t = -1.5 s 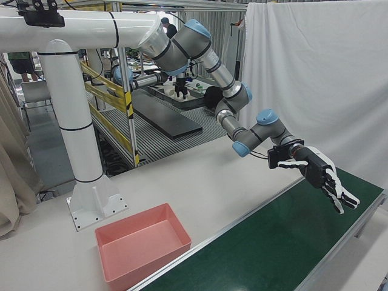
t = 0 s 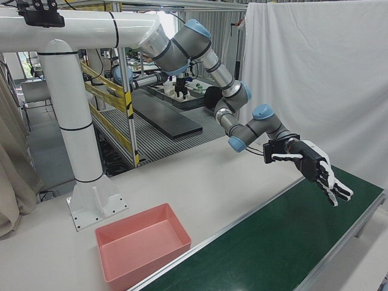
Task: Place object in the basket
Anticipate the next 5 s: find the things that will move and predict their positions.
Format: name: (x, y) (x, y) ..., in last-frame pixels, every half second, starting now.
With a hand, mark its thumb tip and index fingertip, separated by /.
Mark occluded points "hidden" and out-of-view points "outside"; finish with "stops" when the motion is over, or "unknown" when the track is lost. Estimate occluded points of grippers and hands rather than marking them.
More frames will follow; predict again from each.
five-fingered robot hand: (272, 156)/(336, 205) (271, 156)/(335, 204) (271, 155)/(334, 204) (270, 156)/(333, 205) (270, 156)/(333, 206) (269, 156)/(332, 206) (269, 156)/(333, 206) (269, 156)/(333, 206) (269, 156)/(332, 206) (269, 161)/(330, 210) (266, 169)/(325, 219)

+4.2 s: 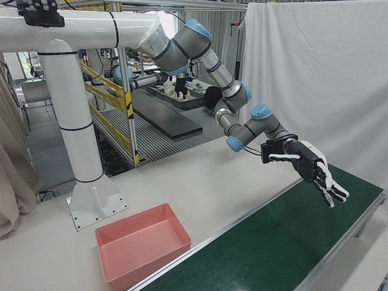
clear plastic water bottle with red cap: hidden hidden hidden hidden hidden (132, 290) (144, 290) (161, 289) (174, 286) (186, 282) (197, 276)
five-fingered robot hand: (270, 156)/(332, 206) (267, 165)/(328, 215) (266, 172)/(325, 223) (266, 178)/(326, 230) (262, 186)/(322, 238) (255, 195)/(314, 248) (248, 201)/(308, 255) (242, 206)/(303, 262) (237, 210)/(301, 267) (233, 212)/(298, 271) (230, 213)/(294, 273)

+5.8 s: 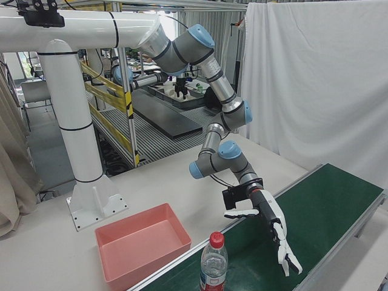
clear plastic water bottle with red cap: (214, 267) (224, 261) (233, 255) (241, 249) (249, 244) (244, 222) (238, 200) (210, 182) (179, 176) (158, 191) (144, 216)
five-fingered robot hand: (225, 215)/(287, 275) (225, 214)/(287, 275) (222, 215)/(283, 277) (217, 219)/(274, 278) (218, 226)/(262, 268) (219, 210)/(249, 238) (221, 195)/(237, 207) (197, 178)/(205, 185) (167, 172)/(172, 178) (151, 174)/(155, 184) (145, 169)/(149, 191)

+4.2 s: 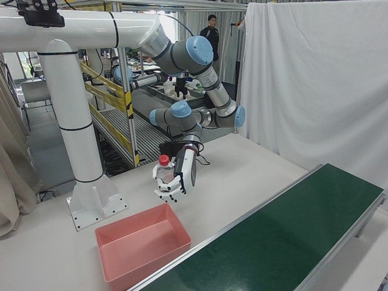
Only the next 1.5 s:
clear plastic water bottle with red cap: (166, 178) (151, 203) (137, 229) (123, 255)
five-fingered robot hand: (154, 176)/(158, 180) (148, 171)/(152, 187) (141, 167)/(147, 195) (135, 162)/(141, 202)

